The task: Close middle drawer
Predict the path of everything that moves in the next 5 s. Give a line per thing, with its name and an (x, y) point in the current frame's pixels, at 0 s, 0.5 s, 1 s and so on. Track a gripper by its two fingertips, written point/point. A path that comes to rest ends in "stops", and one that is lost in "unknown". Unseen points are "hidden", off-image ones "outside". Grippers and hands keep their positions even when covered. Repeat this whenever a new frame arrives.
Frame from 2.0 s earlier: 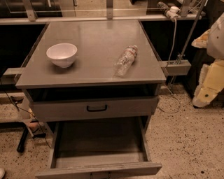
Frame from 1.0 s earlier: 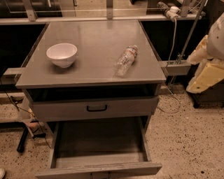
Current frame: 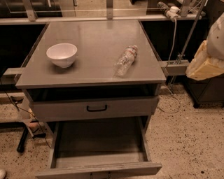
robot gripper: (187, 72)/(188, 76) (194, 98)/(195, 103) (197, 141)/(199, 146) (195, 148)/(197, 153) (189, 163)/(191, 169) (172, 178)/(174, 178) (166, 178)/(168, 178) (152, 178)/(154, 178) (140, 178)/(142, 178) (133, 178)/(135, 178) (132, 178)/(135, 178)

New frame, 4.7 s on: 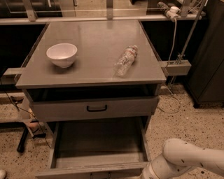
gray drawer with black handle: (99, 150) (99, 150) (99, 150) (99, 150) (99, 149) (99, 148) (99, 145) (99, 143) stops
robot gripper: (133, 178)/(135, 178) (132, 178)/(134, 178) (130, 178)/(132, 178) (126, 178)/(128, 178) (125, 178)/(127, 178) (127, 175)/(125, 178) (135, 165)/(121, 178) (135, 166)/(120, 178) (131, 171)/(121, 178) (126, 177)/(125, 178) (123, 174)/(125, 176)

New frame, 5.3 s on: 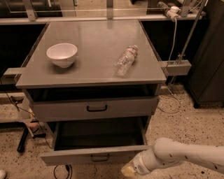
gray drawer with black handle: (99, 141) (99, 141) (99, 141) (99, 141) (99, 141) (98, 136) (98, 132) (98, 131) (98, 130) stops
robot gripper: (122, 170)/(124, 173) (119, 163)/(121, 166) (119, 160)/(120, 163) (119, 159)/(120, 161) (119, 157)/(120, 160) (127, 146)/(116, 169) (130, 143)/(114, 172) (125, 149)/(115, 168) (121, 153)/(118, 162) (119, 153)/(120, 156) (118, 145)/(120, 148)

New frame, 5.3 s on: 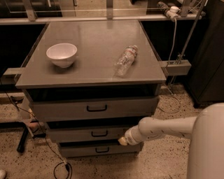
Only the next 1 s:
robot gripper: (118, 140)/(120, 143) (119, 135)/(121, 137) (119, 134)/(121, 137)

